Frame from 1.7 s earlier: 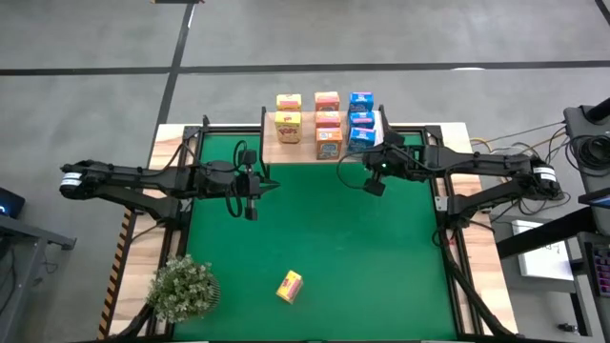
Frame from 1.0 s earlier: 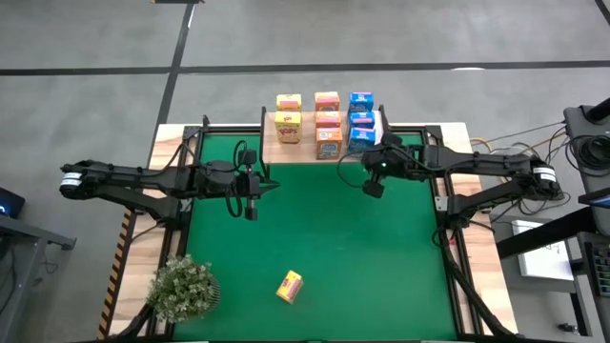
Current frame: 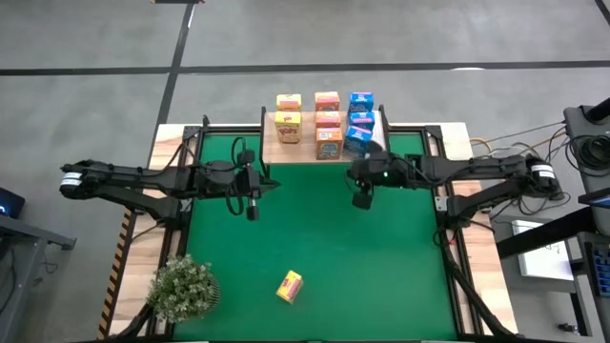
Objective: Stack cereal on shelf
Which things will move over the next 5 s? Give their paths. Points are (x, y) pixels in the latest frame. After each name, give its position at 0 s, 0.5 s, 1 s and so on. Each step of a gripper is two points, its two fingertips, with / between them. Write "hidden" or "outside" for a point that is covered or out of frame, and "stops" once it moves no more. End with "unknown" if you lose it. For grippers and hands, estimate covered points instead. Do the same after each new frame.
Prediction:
robot's left gripper: (281, 184)/(281, 184) (291, 193)/(291, 193) (298, 208)/(298, 208) (292, 250)/(292, 250) (293, 287)/(295, 289) (285, 288)/(297, 297) (282, 287)/(296, 297) (281, 283)/(295, 293) stops
robot's right gripper: (344, 173)/(344, 173) (330, 180)/(330, 179) (339, 181)/(339, 181) stops

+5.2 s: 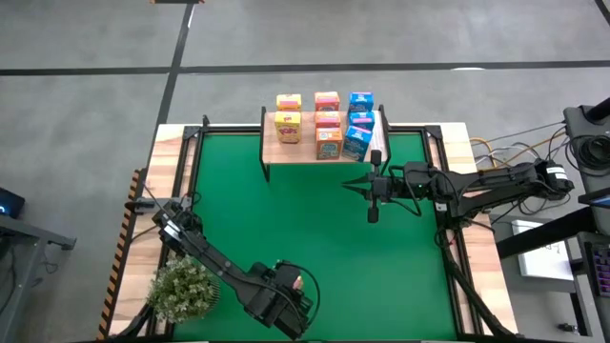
yellow cereal box: (290, 287) hidden hidden (298, 233) (293, 171) (288, 142) stops
robot's left gripper: (282, 282)/(295, 292) (283, 282)/(292, 290) (292, 272)/(296, 283) (299, 233)/(297, 245) (291, 166)/(289, 178) (284, 139)/(282, 150) (290, 136)/(289, 146) (293, 134)/(292, 144) (293, 132)/(292, 144) (291, 128)/(290, 143) (286, 136)/(286, 150)

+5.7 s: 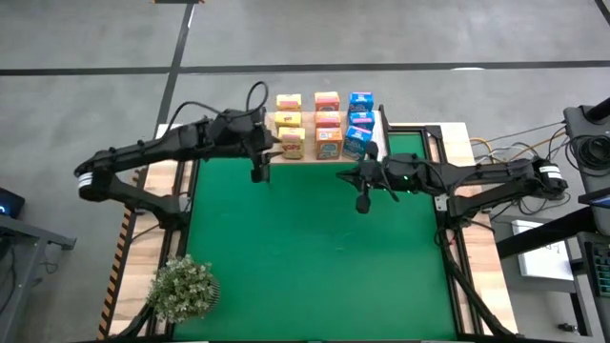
robot's left gripper: (282, 142)/(283, 151) (268, 155)/(270, 164) (264, 159)/(265, 168) (265, 159)/(267, 168) (268, 161)/(270, 170) (267, 141)/(270, 148) (273, 137)/(273, 137) (274, 136)/(274, 136) (273, 132)/(273, 132) (268, 120)/(268, 120) (272, 121)/(272, 121)
robot's right gripper: (337, 175)/(337, 175) (316, 145)/(316, 145) (307, 139)/(307, 139) (305, 136)/(305, 136) (302, 137)/(302, 137) (305, 136)/(305, 136) (308, 138)/(308, 138) stops

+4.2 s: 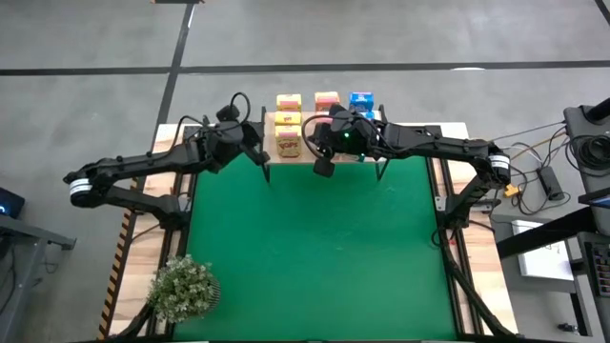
robot's left gripper: (264, 123)/(264, 123) (270, 120)/(270, 120) (273, 123)/(273, 123) (276, 125)/(276, 125) (272, 125)/(272, 125) (270, 164)/(270, 164) (258, 179)/(258, 179) stops
robot's right gripper: (309, 139)/(309, 139) (311, 141)/(311, 141) (311, 141)/(311, 141) (311, 141)/(311, 141) (311, 142)/(311, 142) (323, 159)/(323, 158) (359, 154)/(359, 154) (360, 150)/(360, 150) (360, 146)/(360, 146) (367, 141)/(367, 141) (360, 148)/(360, 148)

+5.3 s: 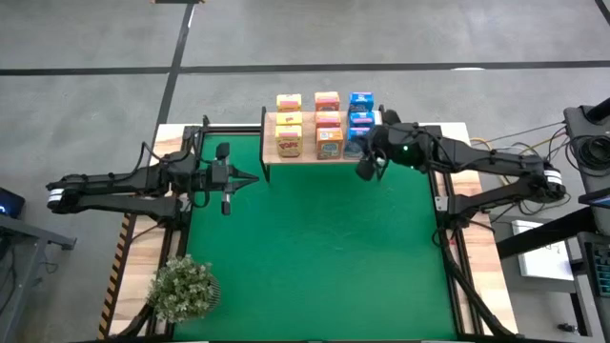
robot's left gripper: (259, 178)/(259, 178) (259, 178)/(259, 178) (259, 178)/(259, 178) (259, 178)/(259, 178) (259, 178)/(259, 178) (256, 180)/(256, 180) (231, 184)/(231, 184) (224, 188)/(224, 188) (237, 197)/(237, 197) (241, 197)/(241, 197) (240, 188)/(240, 188)
robot's right gripper: (352, 139)/(352, 139) (347, 131)/(347, 131) (349, 133)/(349, 133) (354, 129)/(354, 129) (365, 105)/(365, 105) (362, 105)/(362, 105) (377, 150)/(377, 150) (388, 169)/(388, 169) (391, 177)/(391, 177) stops

